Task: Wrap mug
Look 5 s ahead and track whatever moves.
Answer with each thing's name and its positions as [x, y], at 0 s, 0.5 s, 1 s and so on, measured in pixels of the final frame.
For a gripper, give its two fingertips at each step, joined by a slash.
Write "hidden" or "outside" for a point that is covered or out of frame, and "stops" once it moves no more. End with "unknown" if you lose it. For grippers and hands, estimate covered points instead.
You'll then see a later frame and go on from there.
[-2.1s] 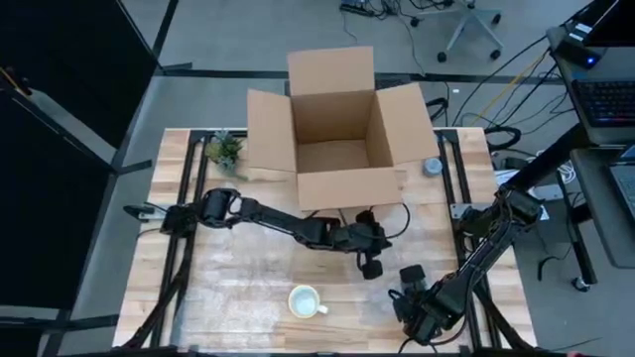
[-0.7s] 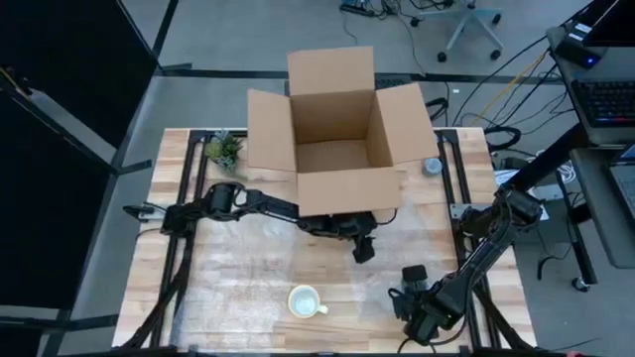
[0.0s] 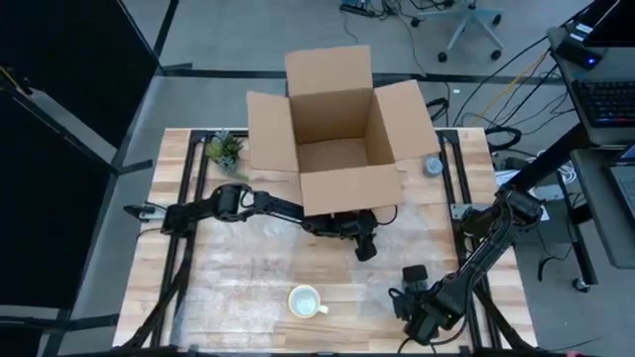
clear bubble wrap sheet: [391, 260] [392, 260] [397, 264] [400, 267] stops
left gripper: [373, 222]/[373, 219] [378, 230]/[378, 227] [394, 254]/[394, 251] [401, 267]/[401, 264] [400, 268]/[400, 266] [401, 269]/[401, 266] [403, 262]/[403, 259] [404, 258]/[404, 255] [404, 256]/[404, 253] [404, 254]/[404, 251] [403, 260]/[403, 257]
right gripper: [400, 297]/[404, 292] [400, 297]/[404, 292] [399, 297]/[404, 291] [398, 294]/[404, 287] [395, 287]/[405, 279] [414, 292]/[416, 266] [418, 296]/[422, 267] [416, 299]/[420, 271] [413, 303]/[417, 275] [411, 306]/[414, 280] [407, 295]/[410, 285]

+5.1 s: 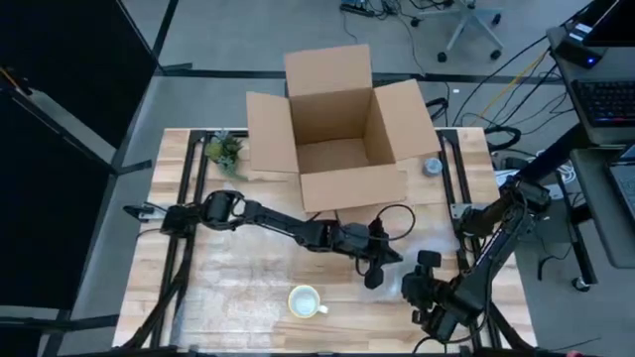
right gripper: [407, 293]/[409, 286] [411, 282]/[412, 278] [410, 273]/[411, 269] [406, 273]/[407, 269] [402, 273]/[403, 269] [398, 273]/[400, 269] [399, 274]/[401, 268] [399, 275]/[401, 268] [400, 276]/[402, 268] [409, 282]/[408, 259] [418, 288]/[414, 250]

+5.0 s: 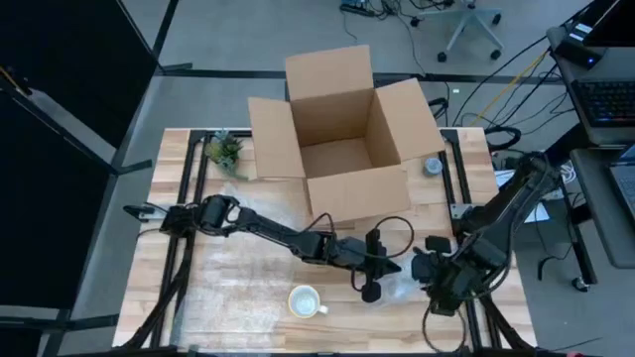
left gripper: [401, 271]/[401, 268] [401, 273]/[401, 270] [401, 273]/[401, 270] [401, 273]/[401, 270] [400, 272]/[400, 268] [400, 270]/[400, 266] [386, 264]/[388, 249] [376, 264]/[377, 243] [387, 269]/[388, 248] [395, 275]/[397, 253] [396, 277]/[399, 258]
right gripper: [418, 288]/[414, 250] [421, 288]/[426, 250] [419, 292]/[425, 253] [415, 290]/[417, 263] [406, 284]/[407, 269] [399, 277]/[402, 273] [399, 277]/[402, 273] [399, 277]/[402, 273] [399, 277]/[402, 273] [399, 277]/[403, 272] [403, 280]/[408, 265]

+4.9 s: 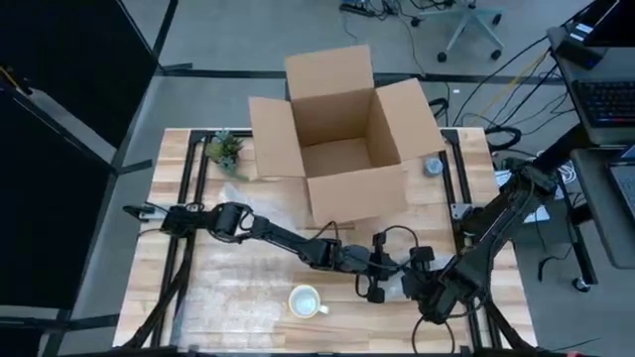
left gripper: [396, 278]/[399, 258] [398, 274]/[400, 261] [399, 271]/[400, 263] [400, 269]/[400, 265] [400, 269]/[400, 265] [401, 272]/[401, 268] [405, 277]/[405, 273] stops
right gripper: [402, 280]/[406, 269] [410, 282]/[416, 252] [402, 281]/[408, 257] [395, 280]/[401, 263] [396, 277]/[400, 267] [397, 275]/[400, 270] [398, 275]/[401, 270] [413, 275]/[415, 268] [434, 272]/[435, 260] [446, 266]/[445, 252] [445, 273]/[443, 253]

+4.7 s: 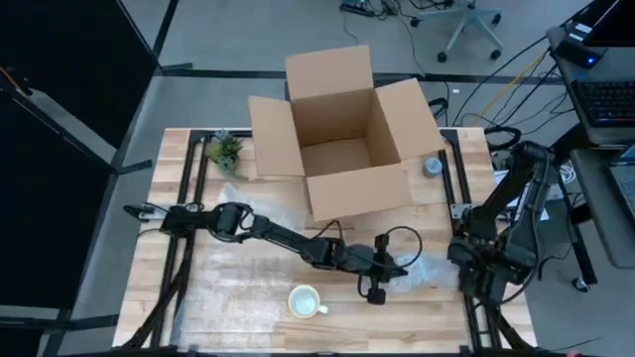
right gripper: [451, 264]/[449, 249] [439, 278]/[437, 257] [417, 287]/[416, 269] [407, 279]/[409, 266] [400, 275]/[403, 262] [424, 285]/[420, 253] [411, 284]/[411, 264] [407, 280]/[408, 265] [409, 276]/[409, 263] [426, 291]/[424, 258] [414, 290]/[417, 267]

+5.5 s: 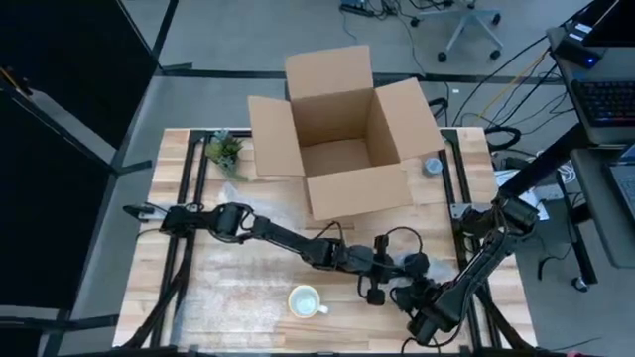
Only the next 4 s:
right gripper: [400, 285]/[407, 273] [428, 281]/[431, 261] [446, 277]/[444, 258] [438, 271]/[438, 254] [437, 271]/[438, 257] [433, 269]/[434, 257] [436, 275]/[435, 256] [436, 285]/[434, 257] [424, 288]/[425, 264]

